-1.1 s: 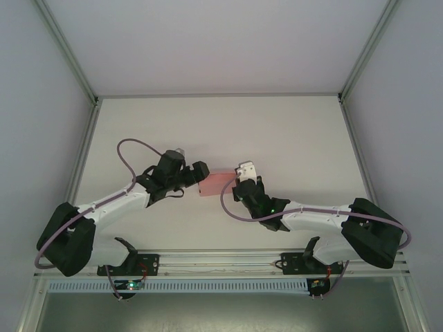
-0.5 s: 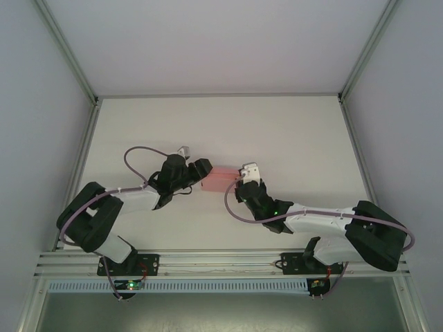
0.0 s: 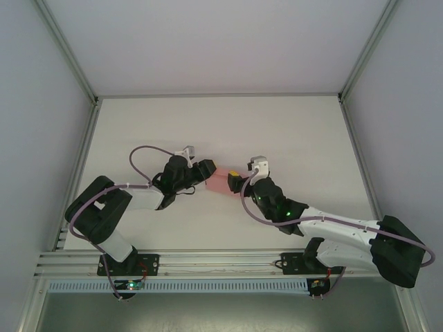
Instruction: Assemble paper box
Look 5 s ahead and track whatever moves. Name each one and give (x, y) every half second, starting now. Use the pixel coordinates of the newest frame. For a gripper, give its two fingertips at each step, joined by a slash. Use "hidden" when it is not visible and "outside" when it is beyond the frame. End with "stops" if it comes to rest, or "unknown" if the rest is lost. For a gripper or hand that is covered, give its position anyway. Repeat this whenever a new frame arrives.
pink paper box: (226, 181) (227, 185) (228, 183) (230, 181) (231, 179) (234, 178) (236, 177) (237, 179) (237, 183) stops
robot's left gripper: (211, 168)/(216, 164) (212, 170)/(217, 167) (213, 169)/(218, 168) (214, 168)/(218, 167) (214, 166)/(218, 166) (218, 160)/(223, 160) (217, 165)/(227, 164) (216, 170)/(233, 171) (196, 152)/(218, 155) (147, 160)/(175, 158) (140, 168)/(168, 166)
robot's right gripper: (232, 170)/(251, 166) (240, 175)/(254, 175) (244, 175)/(251, 176) (245, 174)/(251, 174) (246, 172)/(251, 171) (249, 165)/(253, 165) (248, 165)/(255, 165) (246, 164)/(258, 165) (246, 152)/(270, 150) (234, 175)/(234, 148) (236, 187)/(230, 166)

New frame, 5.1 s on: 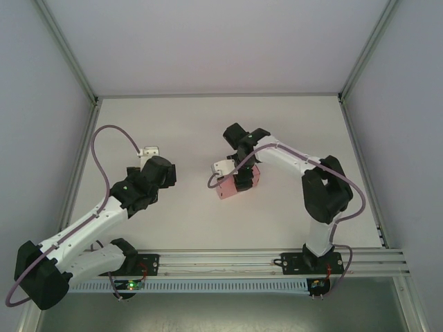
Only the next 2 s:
pink paper box: (237, 183) (234, 165) (228, 161) (224, 172) (224, 172)
robot's left gripper: (140, 168)/(168, 166) (140, 168)/(168, 166) (139, 169)/(166, 167) (138, 170)/(166, 167) (119, 168)/(146, 161)
robot's right gripper: (238, 185)/(233, 168) (237, 166)/(236, 156) (226, 168)/(226, 156) (223, 193)/(222, 169) (292, 151)/(319, 152)

